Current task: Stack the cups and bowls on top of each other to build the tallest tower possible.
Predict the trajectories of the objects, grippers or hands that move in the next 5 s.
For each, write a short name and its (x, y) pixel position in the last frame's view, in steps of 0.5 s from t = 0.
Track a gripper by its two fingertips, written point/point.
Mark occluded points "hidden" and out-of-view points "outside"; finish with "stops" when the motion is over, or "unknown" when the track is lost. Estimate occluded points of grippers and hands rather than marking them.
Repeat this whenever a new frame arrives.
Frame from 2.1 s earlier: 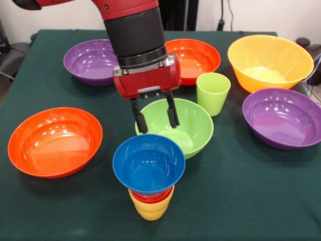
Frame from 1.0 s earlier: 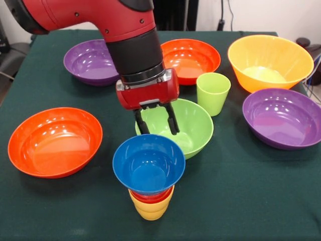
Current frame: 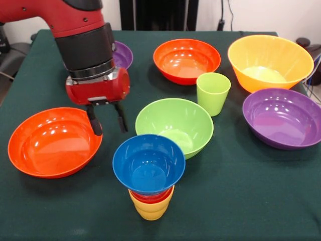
large green bowl: (174, 129) (174, 129) (174, 129) (174, 129) (174, 129) (176, 129) (177, 129) (178, 130) (178, 129) (175, 129) (167, 126)
gripper: (123, 132)/(104, 133) (121, 131)/(102, 133) (129, 128)/(110, 130) (139, 123)/(120, 125) (147, 124)/(128, 127) (159, 129)/(140, 133) (165, 134)/(147, 137) (162, 134)/(145, 136) (162, 134)/(145, 136) (148, 134)/(143, 134) (140, 133)/(140, 133)

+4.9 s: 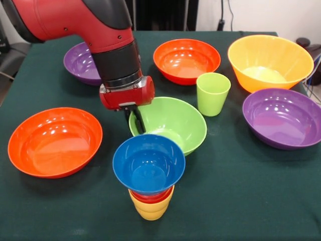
large green bowl: (168, 128) (160, 107) (147, 77) (140, 29) (179, 5) (253, 4) (306, 27) (296, 73) (246, 106) (216, 112) (215, 105)
gripper: (140, 133)/(140, 133) (137, 129)/(137, 129) (118, 88)/(118, 88) (108, 40)/(108, 40) outside outside (282, 38)/(282, 38) (261, 103)/(261, 103) (190, 131)/(190, 131) (159, 137)/(159, 137) (160, 128)/(160, 128)

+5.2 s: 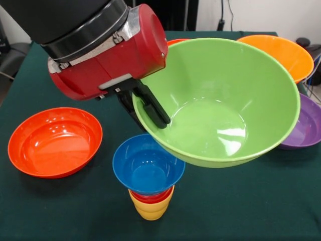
large green bowl: (217, 102) (196, 105) (190, 103) (188, 107) (188, 114) (186, 115) (174, 118) (161, 119) (168, 124) (173, 130) (162, 132)
gripper: (161, 126)/(161, 126) (145, 128)/(145, 128) (139, 129)/(139, 129) (138, 133)/(138, 133) (140, 139)/(140, 139) (145, 142)/(145, 142) (135, 145)/(135, 145) (118, 147)/(118, 147) (127, 154)/(127, 154) (136, 161)/(136, 161) (123, 162)/(123, 162)

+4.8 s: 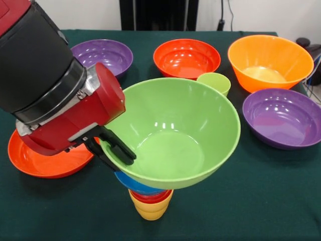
large green bowl: (170, 132) (150, 132) (146, 131) (135, 122) (125, 113) (134, 105) (142, 114) (148, 119) (155, 120) (156, 125) (148, 131)
gripper: (128, 163)/(128, 163) (111, 162)/(111, 162) (107, 161)/(107, 161) (99, 154)/(99, 154) (90, 145)/(90, 145) (104, 136)/(104, 136) (112, 145)/(112, 145) (116, 151)/(116, 151) (124, 152)/(124, 152) (126, 156)/(126, 156) (115, 162)/(115, 162)

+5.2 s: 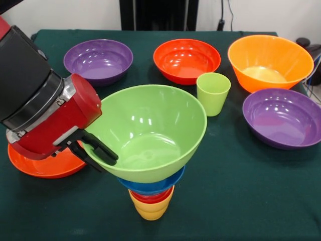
large green bowl: (144, 133) (143, 134) (136, 145) (130, 153) (135, 150) (137, 141) (128, 135) (125, 135) (132, 135) (141, 136) (155, 134)
gripper: (112, 163)/(112, 163) (109, 164)/(109, 164) (102, 173)/(102, 173) (95, 181)/(95, 181) (102, 178)/(102, 178) (105, 167)/(105, 167) (96, 160)/(96, 160) (91, 158)/(91, 158) (98, 158)/(98, 158) (108, 159)/(108, 159) (123, 158)/(123, 158)

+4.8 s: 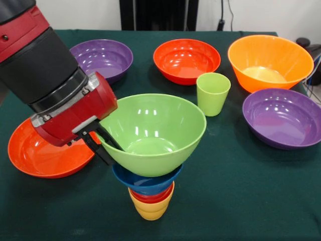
large green bowl: (151, 134) (165, 134) (159, 132) (146, 133) (145, 138) stops
gripper: (118, 158)/(118, 158) (133, 158)/(133, 158) (153, 151)/(131, 168) (146, 159)/(122, 175) (121, 166)/(95, 182) (114, 168)/(87, 184) (125, 132)/(97, 151) (122, 41)/(87, 66) outside outside outside

